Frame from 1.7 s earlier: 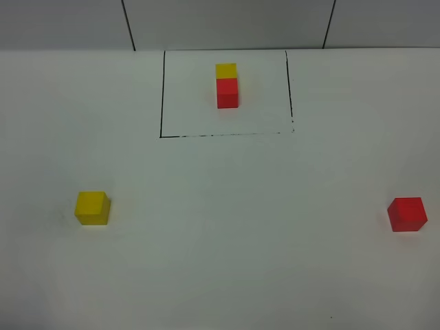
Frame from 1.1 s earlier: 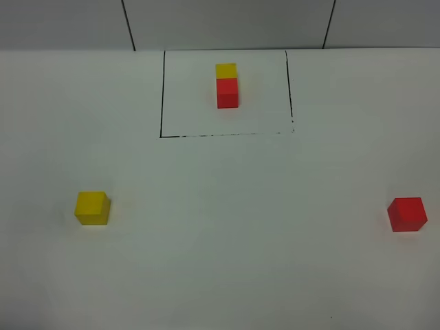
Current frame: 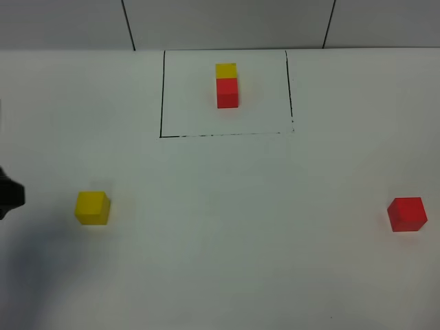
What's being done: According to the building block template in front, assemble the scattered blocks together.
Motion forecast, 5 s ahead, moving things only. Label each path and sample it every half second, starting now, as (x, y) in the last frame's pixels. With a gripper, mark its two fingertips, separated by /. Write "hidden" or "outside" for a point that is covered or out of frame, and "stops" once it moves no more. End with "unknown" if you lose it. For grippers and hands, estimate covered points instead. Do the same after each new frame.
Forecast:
yellow cube: (93, 208) (93, 208) (93, 208) (93, 208) (93, 208) (93, 208) (92, 208) (99, 199) (139, 158) (185, 141) (213, 151)
left gripper: (0, 217)/(19, 205) (17, 211)/(53, 204) (34, 206)/(87, 203) (46, 207)/(105, 205) (56, 212)/(112, 210) (59, 214)/(113, 211) (65, 211)/(109, 209) (81, 199)/(114, 199) (126, 154)/(155, 162) (180, 135)/(199, 151) (213, 145)/(220, 166)

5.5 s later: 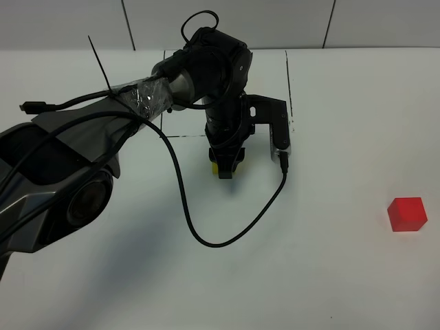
yellow cube: (224, 159) (228, 159) (231, 160) stops
left gripper: (225, 154)/(225, 176) (229, 147)/(235, 167) (232, 140)/(244, 157) (204, 107)/(220, 120) (105, 69)/(123, 81) (33, 85)/(54, 93) outside outside outside outside outside

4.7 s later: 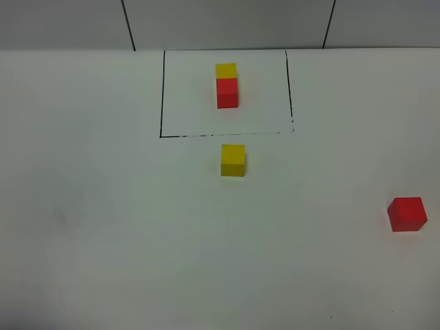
right gripper: outside outside outside outside outside outside outside (393, 210)/(439, 210) (384, 215)/(439, 214) (377, 226)/(434, 226) (388, 233)/(424, 231)

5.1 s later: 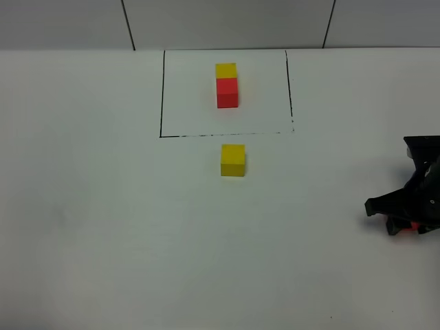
red cube: (405, 214) (352, 166) (325, 163) (299, 161) (272, 158) (269, 160) (267, 161) (263, 161) (260, 161) stops
right gripper: (392, 234)/(421, 232) (348, 199)/(365, 168) (327, 193)/(338, 163) (307, 186)/(310, 159) (287, 179)/(283, 154) (284, 181)/(280, 155) (281, 183)/(278, 157) (277, 184)/(274, 158) (274, 185)/(271, 158) stops

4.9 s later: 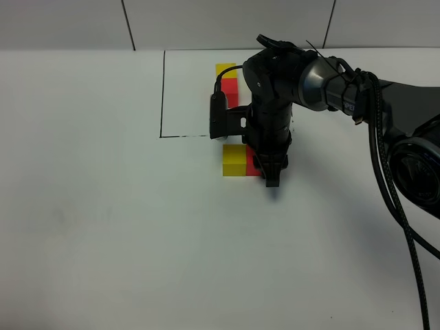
red cube: (258, 160) (258, 160) (258, 160) (258, 160) (258, 160) (258, 160) (258, 160) (258, 161) (257, 162) (257, 163) (250, 170)
right gripper: (272, 185)/(269, 158) (274, 184)/(271, 158) (313, 170)/(317, 150) (353, 156)/(363, 143) (370, 147)/(384, 138) (314, 157)/(325, 140) (259, 168)/(265, 141) (247, 173)/(254, 146) (243, 178)/(252, 150) (239, 183)/(250, 155) (229, 181)/(250, 162)

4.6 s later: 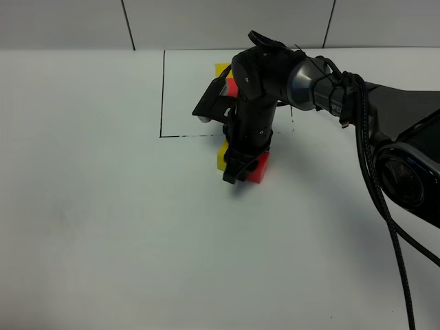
red cube: (254, 166) (249, 171) (244, 175) (238, 179) stops
right gripper: (230, 181)/(250, 156) (228, 181)/(251, 164) (227, 181)/(252, 171) (225, 181)/(253, 178) (210, 178)/(261, 174) (228, 140)/(288, 139) (315, 116)/(377, 119) (391, 162)/(439, 164) (426, 213)/(439, 217) outside outside

